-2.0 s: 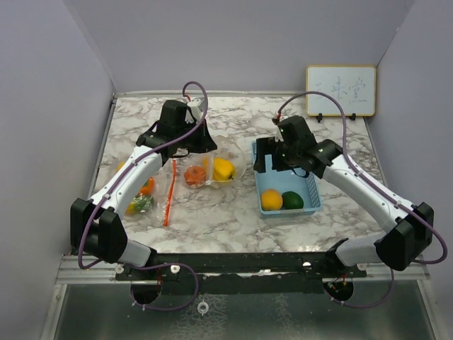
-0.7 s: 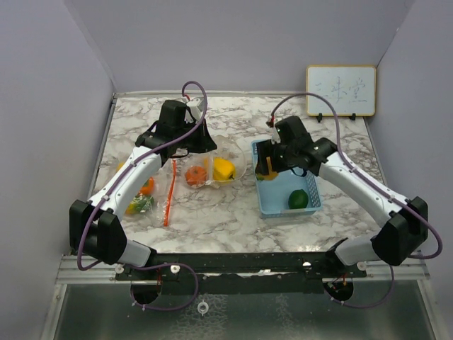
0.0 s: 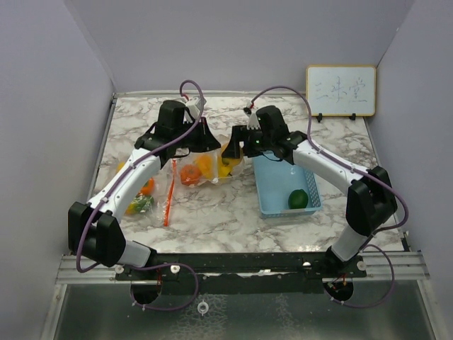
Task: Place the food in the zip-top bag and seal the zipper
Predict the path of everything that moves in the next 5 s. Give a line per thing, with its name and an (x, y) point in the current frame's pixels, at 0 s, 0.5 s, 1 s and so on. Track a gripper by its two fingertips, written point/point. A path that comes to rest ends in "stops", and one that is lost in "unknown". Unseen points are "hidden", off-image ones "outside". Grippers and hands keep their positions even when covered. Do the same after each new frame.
clear zip-top bag: (212, 163) (224, 169) (228, 165) (229, 164) (230, 166) (231, 170) (231, 169) (233, 165) (240, 156) (234, 154) (219, 158)
round orange with leaf: (232, 155) (235, 145) (239, 146) (247, 145) (256, 148) (260, 155) (262, 156) (266, 156) (273, 158) (279, 163) (282, 170)
yellow bell pepper: (219, 167) (231, 166) (236, 164) (238, 161) (240, 160) (243, 165) (244, 165) (243, 164) (239, 164) (230, 167) (217, 172)
red-orange tomato: (190, 174) (211, 188) (213, 183) (214, 181) (215, 182) (217, 186) (216, 185) (219, 179) (229, 164) (222, 162) (199, 172)
yellow-orange mango: (205, 165) (217, 171) (221, 167) (222, 165) (223, 166) (225, 171) (226, 170) (230, 165) (241, 155) (236, 153) (214, 158)
robot's left gripper: (221, 145)/(221, 145) (230, 148)/(230, 148) (230, 145)/(230, 145) (231, 140)/(231, 140) (234, 142)/(235, 142) (239, 147)/(239, 146) (241, 147)/(241, 147) (241, 145)/(242, 145) (240, 150)/(240, 150) (212, 129)/(213, 128) (220, 157)/(220, 156)
robot's right gripper: (225, 154)/(239, 152) (220, 141)/(241, 140) (229, 140)/(250, 139) (245, 147)/(268, 148) (256, 151)/(278, 153) (261, 142)/(283, 143) (253, 139)/(267, 132) (246, 145)/(249, 142) (257, 132)/(258, 132) (265, 118)/(266, 117) (270, 158)/(293, 153)

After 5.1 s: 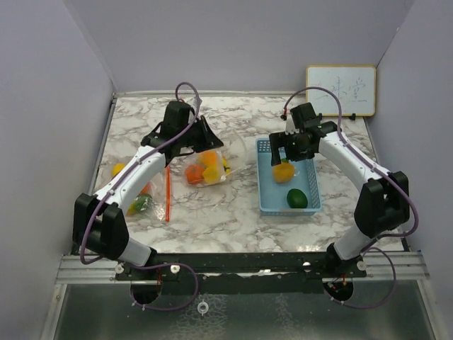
clear zip-top bag: (215, 159) (234, 157) (236, 157) (233, 158) (231, 159) (229, 160) (229, 159) (226, 163) (227, 163) (227, 163) (231, 161)
round orange with leaf: (283, 171) (281, 168) (277, 162) (276, 161) (275, 148) (275, 133) (245, 146) (241, 156) (242, 158) (243, 159) (248, 156)
dark green avocado: (297, 199) (298, 199) (298, 199) (298, 199) (298, 199) (298, 199) (298, 199) (298, 199) (298, 199) (295, 200) (279, 178)
yellow bell pepper: (214, 174) (239, 167) (241, 168) (237, 168) (235, 169) (233, 171) (232, 172) (224, 177) (225, 179) (226, 179) (230, 177)
red-orange tomato: (195, 174) (221, 175) (222, 171) (216, 172) (213, 173) (211, 174) (211, 174) (206, 176) (207, 176) (207, 176) (211, 174)
yellow-orange mango: (210, 159) (235, 157) (240, 157) (233, 160) (229, 161) (227, 162) (225, 162) (219, 163) (220, 163) (220, 164) (224, 161)
robot's right gripper: (272, 163)/(295, 159) (273, 175)/(296, 172) (277, 162)/(290, 160) (269, 155)/(292, 153) (268, 159)/(286, 158) (269, 140)/(285, 137) (239, 150)/(253, 144) (254, 149)/(278, 144) (282, 189)/(308, 188) (284, 199)/(305, 198) (277, 175)/(292, 175)

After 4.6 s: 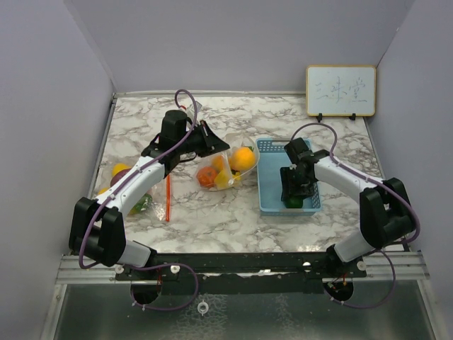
clear zip-top bag: (227, 163) (233, 161) (238, 159) (227, 166) (234, 168) (234, 168) (230, 169) (232, 163) (238, 154) (243, 147) (244, 145)
round orange with leaf: (243, 159) (249, 155) (256, 152) (250, 159) (253, 161) (252, 161) (248, 162) (252, 155) (258, 143) (263, 138) (264, 136)
dark green avocado: (294, 200) (273, 170) (252, 140) (251, 149) (278, 183) (294, 196) (304, 201) stops
yellow bell pepper: (226, 179) (231, 176) (237, 172) (227, 178) (234, 181) (234, 182) (230, 182) (233, 175) (240, 167) (244, 162) (246, 161)
red-orange tomato: (207, 176) (213, 174) (218, 171) (204, 176) (213, 180) (214, 181) (210, 181) (213, 174) (220, 167) (223, 162) (225, 161)
yellow-orange mango: (220, 164) (226, 159) (232, 155) (221, 164) (226, 167) (227, 167) (224, 168) (227, 161) (232, 151) (237, 146) (238, 146)
robot's left gripper: (229, 146)/(229, 146) (229, 146)/(230, 146) (237, 138)/(237, 138) (238, 139)/(238, 139) (238, 144)/(238, 144) (237, 149)/(237, 148) (238, 147)/(238, 147) (240, 144)/(240, 144) (242, 131)/(242, 131) (247, 120)/(247, 120) (253, 119)/(253, 119)
robot's right gripper: (286, 198)/(301, 198) (267, 158)/(281, 158) (246, 137)/(255, 139) (241, 143)/(256, 147) (242, 142)/(260, 146) (255, 149)/(277, 153) (258, 158)/(270, 161) (247, 157)/(258, 160) (253, 139)/(271, 142) (261, 142)/(280, 147) (260, 146)/(270, 150)

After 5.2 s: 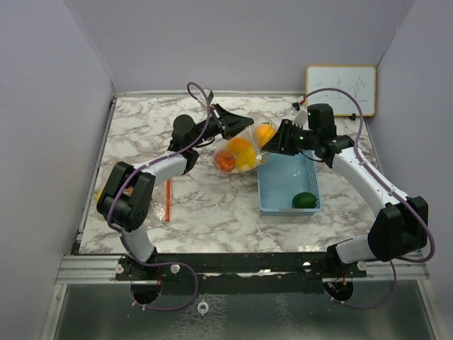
clear zip-top bag: (245, 144) (227, 148) (207, 152) (227, 153) (231, 145) (234, 131) (230, 140) (227, 151) (213, 147) (219, 152) (219, 152)
round orange with leaf: (265, 135) (243, 140) (223, 147) (236, 142) (234, 136) (230, 126) (222, 138) (216, 147) (202, 140) (208, 147) (208, 147)
yellow bell pepper: (246, 160) (227, 161) (205, 163) (228, 166) (234, 160) (244, 146) (238, 155) (233, 162) (210, 161) (217, 168) (217, 169)
red-orange tomato: (225, 161) (208, 161) (187, 161) (212, 169) (222, 165) (240, 139) (228, 157) (218, 170) (191, 160) (200, 168) (200, 169)
yellow-orange mango: (239, 146) (223, 148) (205, 150) (223, 153) (233, 149) (246, 127) (238, 136) (232, 143) (217, 143) (224, 149) (224, 149)
robot's left gripper: (253, 119)/(253, 119) (224, 131)/(224, 130) (219, 136)/(219, 136) (224, 127)/(224, 127) (225, 122)/(225, 122) (204, 131)/(205, 131) (204, 123)/(204, 123) (207, 154)/(208, 154) (215, 126)/(215, 126) (217, 131)/(217, 131) (217, 132)/(218, 132)
robot's right gripper: (263, 148)/(268, 149) (268, 119)/(269, 119) (246, 135)/(257, 135) (245, 141)/(257, 141) (245, 137)/(246, 137) (235, 110)/(236, 110) (235, 130)/(236, 130) (242, 137)/(266, 133) (281, 174)/(307, 173) (287, 186)/(314, 187) (289, 197)/(314, 200)

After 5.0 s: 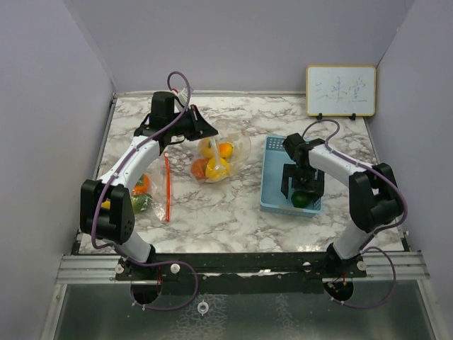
clear zip-top bag: (219, 152) (219, 152) (220, 152) (223, 154) (223, 155) (222, 155) (222, 158) (222, 158) (225, 152) (227, 148) (230, 150)
round orange with leaf: (208, 147) (208, 147) (209, 148) (211, 148) (213, 147) (214, 147) (215, 150) (216, 151) (217, 146) (218, 143) (222, 145)
dark green avocado: (302, 198) (293, 191) (270, 140) (240, 143) (239, 148) (239, 151) (239, 158) (239, 160) (237, 155) (237, 150) (242, 148)
yellow bell pepper: (217, 169) (217, 169) (218, 169) (221, 168) (223, 167) (224, 166) (224, 170) (224, 169) (223, 161) (223, 154) (225, 157)
red-orange tomato: (200, 169) (200, 169) (201, 169) (203, 169) (205, 168) (206, 168) (205, 173) (204, 173) (203, 164) (204, 158) (209, 161)
yellow-orange mango: (224, 149) (225, 150) (225, 151) (227, 150) (228, 151) (228, 152) (226, 157) (225, 160) hidden hidden hidden
robot's left gripper: (217, 132)/(218, 132) (218, 132)/(218, 132) (218, 133)/(218, 132) (219, 131)/(219, 131) (221, 131)/(221, 131) (223, 129)/(223, 129) (223, 130)/(224, 129) (186, 109)/(200, 112) (207, 133)/(222, 145) (209, 134)/(223, 144) (219, 133)/(232, 143)
robot's right gripper: (289, 197)/(314, 200) (287, 187)/(302, 189) (265, 130)/(277, 132) (226, 133)/(238, 133) (221, 140)/(239, 131) (214, 162)/(229, 149) (224, 157)/(225, 156) (223, 136)/(224, 136) (215, 133)/(216, 133) stops

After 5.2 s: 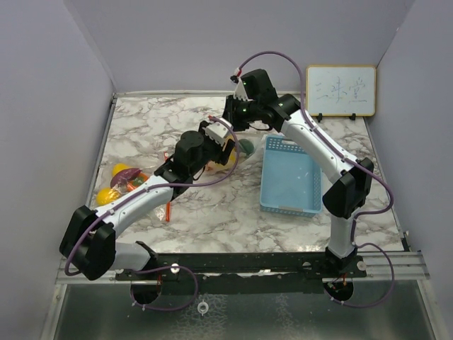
clear zip-top bag: (231, 151) (229, 153) (226, 159) (229, 167) (231, 171) (231, 173) (230, 175) (225, 173) (221, 170) (222, 173) (224, 172)
round orange with leaf: (223, 146) (221, 148) (217, 152) (226, 159) (230, 164) (231, 166) (229, 168) (224, 166) (221, 166) (220, 170) (222, 170)
dark green avocado: (244, 147) (241, 149) (237, 160) (246, 172) (249, 178) (249, 180) (247, 181) (242, 178) (237, 176) (238, 174) (241, 176)
yellow bell pepper: (226, 158) (222, 162) (217, 171) (220, 178) (222, 181) (224, 183) (223, 183) (217, 182) stops
red-orange tomato: (211, 162) (207, 165) (198, 171) (199, 175) (199, 178) (199, 179) (199, 180) (195, 180) (191, 176) (194, 184) (194, 178)
yellow-orange mango: hidden hidden (225, 172) (231, 180) (233, 185) (232, 186) (231, 188) (226, 187) (222, 185) (222, 187) (225, 188)
robot's left gripper: (220, 134)/(234, 145) (222, 137)/(223, 137) (214, 142)/(214, 142) (218, 152)/(218, 153) (223, 157)/(223, 157) (224, 159)/(225, 159) (225, 159)/(225, 159) (222, 157)/(222, 158) (218, 155)/(219, 155) (214, 145)/(227, 160) (226, 150)/(232, 162)
robot's right gripper: (215, 131)/(216, 131) (219, 133)/(220, 133) (239, 129)/(251, 126) (235, 140)/(239, 126) (220, 155)/(219, 143) (217, 152)/(217, 142) (215, 152)/(215, 147) (221, 145)/(221, 144) (231, 145)/(232, 143) (226, 149)/(226, 147) (223, 147)/(223, 145)

